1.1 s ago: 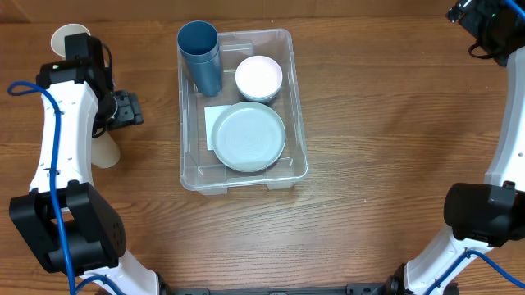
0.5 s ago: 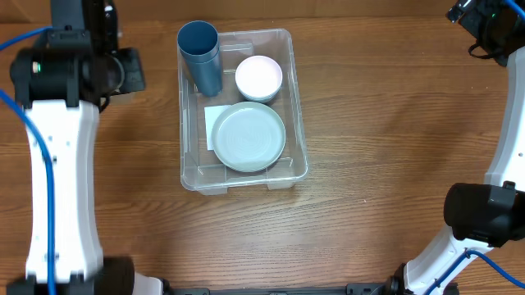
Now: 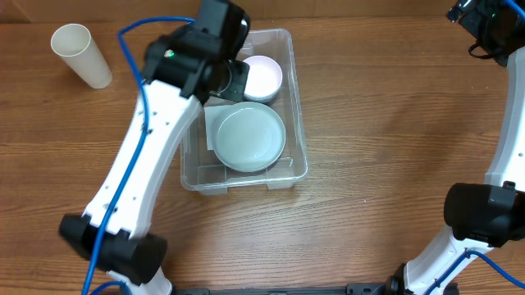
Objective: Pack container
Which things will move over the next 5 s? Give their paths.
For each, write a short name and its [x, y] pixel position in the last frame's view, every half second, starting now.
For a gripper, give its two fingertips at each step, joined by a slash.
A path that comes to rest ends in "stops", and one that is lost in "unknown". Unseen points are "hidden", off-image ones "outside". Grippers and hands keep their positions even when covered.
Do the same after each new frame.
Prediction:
cream plastic cup: [81, 56] [81, 56] [81, 56] [81, 56] [81, 55] [83, 50] hidden hidden [202, 78] [203, 84] [203, 84]
robot's left gripper: [226, 79]/[226, 79] [222, 95]/[222, 95] [195, 89]/[233, 96] [112, 22]/[163, 18] [66, 36]/[102, 22] [104, 58]/[104, 58] [129, 29]/[129, 29] [212, 61]/[212, 61] [194, 51]/[222, 59] [172, 35]/[225, 43] [118, 64]/[181, 60]

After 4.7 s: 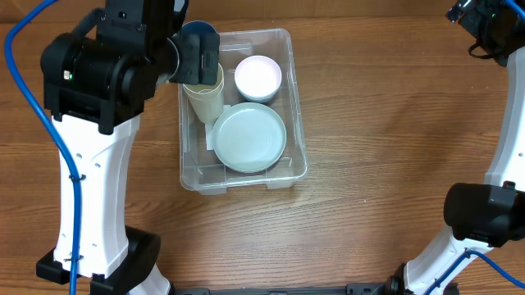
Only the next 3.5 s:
robot's left gripper: [151, 48]/[209, 53] [65, 39]/[135, 22] [126, 139]/[175, 140] [134, 173]/[179, 173] stops
robot's right gripper: [455, 13]/[493, 43] [455, 13]/[493, 43] [455, 13]/[493, 43] [455, 13]/[493, 43] [455, 13]/[493, 43] [441, 5]/[481, 33] [392, 70]/[442, 71] [370, 160]/[415, 154]

